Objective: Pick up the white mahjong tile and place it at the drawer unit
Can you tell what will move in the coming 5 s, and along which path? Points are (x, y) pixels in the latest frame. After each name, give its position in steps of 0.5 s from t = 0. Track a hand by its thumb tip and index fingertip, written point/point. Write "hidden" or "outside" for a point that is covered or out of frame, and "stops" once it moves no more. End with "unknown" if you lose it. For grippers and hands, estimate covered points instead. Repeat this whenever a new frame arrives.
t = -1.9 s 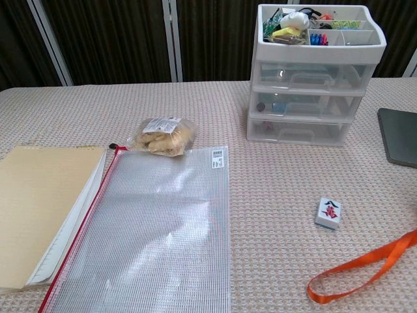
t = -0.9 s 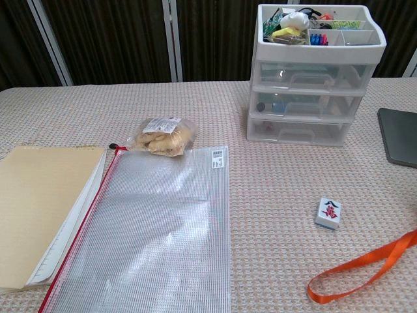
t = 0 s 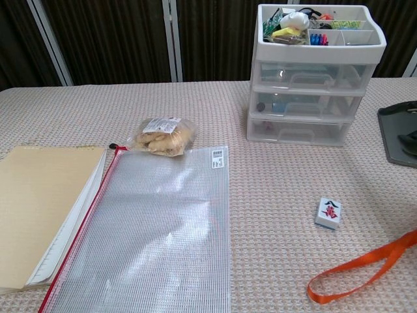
clear plastic drawer: (296, 127) (296, 127) (296, 127) (296, 127) (296, 127) (296, 125) (295, 126) (295, 132) (299, 141) stops
five-fingered robot hand: (379, 112)/(399, 138) (308, 138)/(315, 147) (286, 137)/(293, 138) (285, 137)/(291, 135) (288, 138)/(293, 133) (287, 134)/(294, 130) (285, 133)/(293, 131) (283, 140)/(293, 140) (287, 150)/(299, 150) (290, 164)/(295, 158) (328, 193)/(324, 165)

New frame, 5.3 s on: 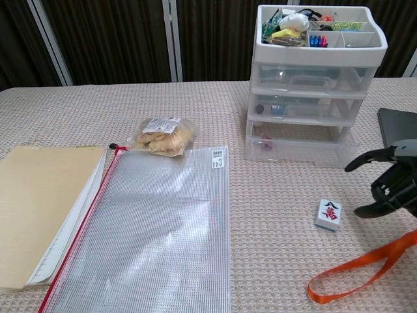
white mahjong tile: (328, 215) (328, 215) (328, 213) (324, 200) (320, 176) (321, 125) (326, 128) (317, 147) (314, 149) stops
small white ball: (258, 121) hidden hidden hidden hidden hidden hidden hidden (304, 130) (333, 142) hidden
five-fingered robot hand: (356, 212)/(346, 170) (340, 235)/(332, 190) (333, 222)/(328, 196) (329, 210)/(325, 186) (324, 186)/(322, 162) (323, 134)/(326, 113) (327, 134)/(333, 112) (330, 139)/(339, 110) (327, 144)/(332, 118) (326, 169)/(309, 138) (338, 193)/(290, 163)

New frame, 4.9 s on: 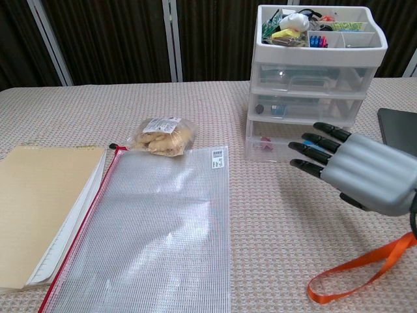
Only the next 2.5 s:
white mahjong tile: (314, 149) hidden hidden (312, 131) stops
clear plastic drawer: (300, 143) (300, 142) (299, 136) (297, 128) stops
five-fingered robot hand: (341, 196)/(291, 162) (329, 181)/(288, 164) (330, 171)/(293, 157) (340, 161)/(306, 145) (360, 159)/(325, 130) (382, 153)/(347, 107)

